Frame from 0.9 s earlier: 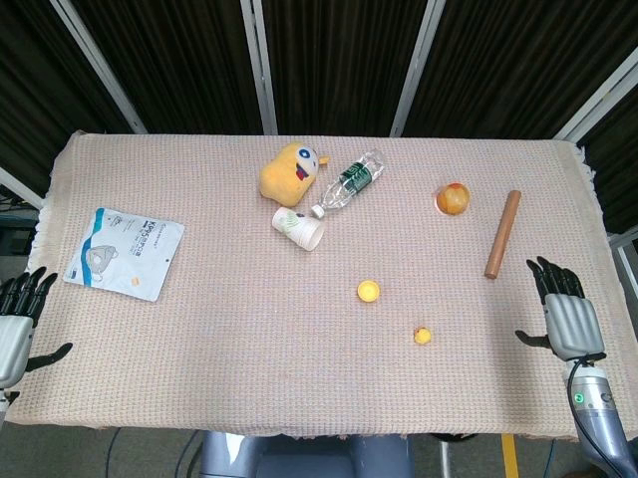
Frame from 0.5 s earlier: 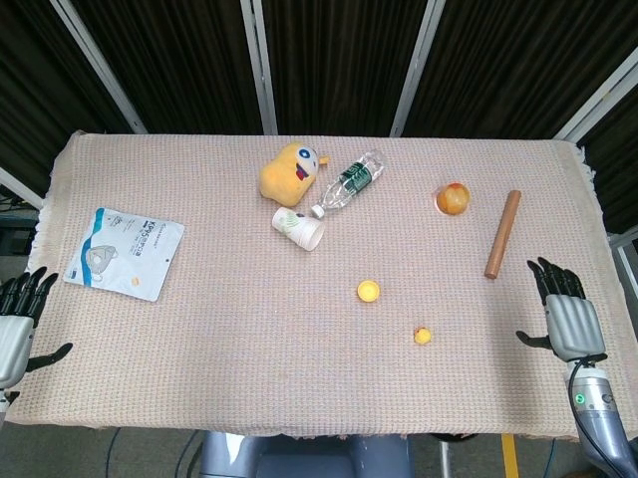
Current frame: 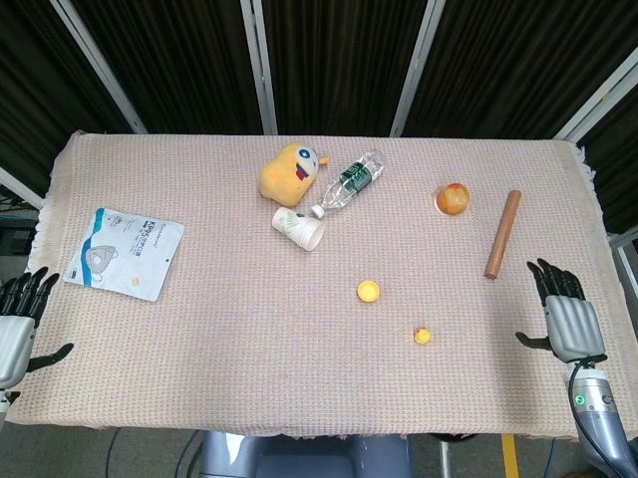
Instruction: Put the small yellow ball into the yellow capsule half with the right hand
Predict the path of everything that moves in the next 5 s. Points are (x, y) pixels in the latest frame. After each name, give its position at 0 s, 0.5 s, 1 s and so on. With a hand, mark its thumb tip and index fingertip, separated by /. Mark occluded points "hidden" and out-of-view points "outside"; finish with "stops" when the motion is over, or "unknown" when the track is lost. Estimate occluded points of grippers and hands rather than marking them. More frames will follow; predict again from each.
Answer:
small yellow ball: (423, 336) (423, 336) (423, 336) hidden (423, 336) (423, 336) (423, 336) (423, 336) (424, 332) (426, 330) (405, 315)
right robot hand: (516, 334)/(527, 263) (490, 345)/(486, 286) (424, 342)/(416, 295) (405, 345)/(400, 308) (403, 345)/(399, 316) (409, 344)/(406, 321) (411, 345)/(410, 327) (412, 342)/(411, 325) (420, 341)/(417, 321) (424, 339)/(420, 322) (402, 325)/(398, 307)

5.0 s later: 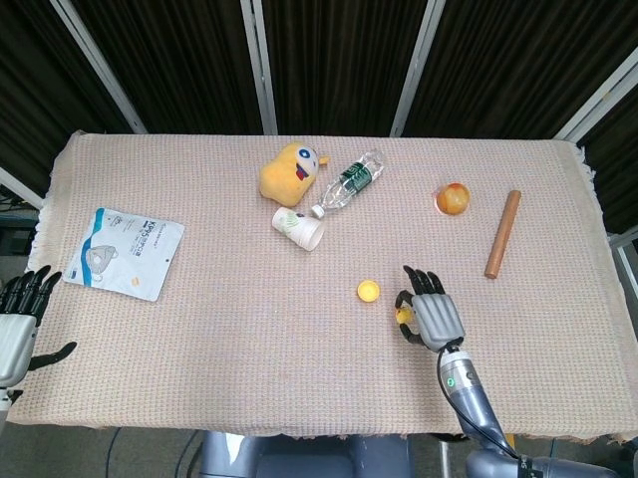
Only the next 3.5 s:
small yellow ball: (405, 315) (380, 296) (368, 294) (361, 293) (363, 290) (368, 289) stops
left robot hand: (76, 344)/(60, 272) (57, 341)/(37, 270) (65, 343)/(49, 272) stops
right robot hand: (402, 325)/(398, 307) (379, 306)/(374, 288) (366, 304)/(361, 286) (359, 301)/(354, 285) (361, 298)/(356, 282) (367, 297)/(362, 281) (372, 307)/(364, 276) (383, 309)/(371, 261)

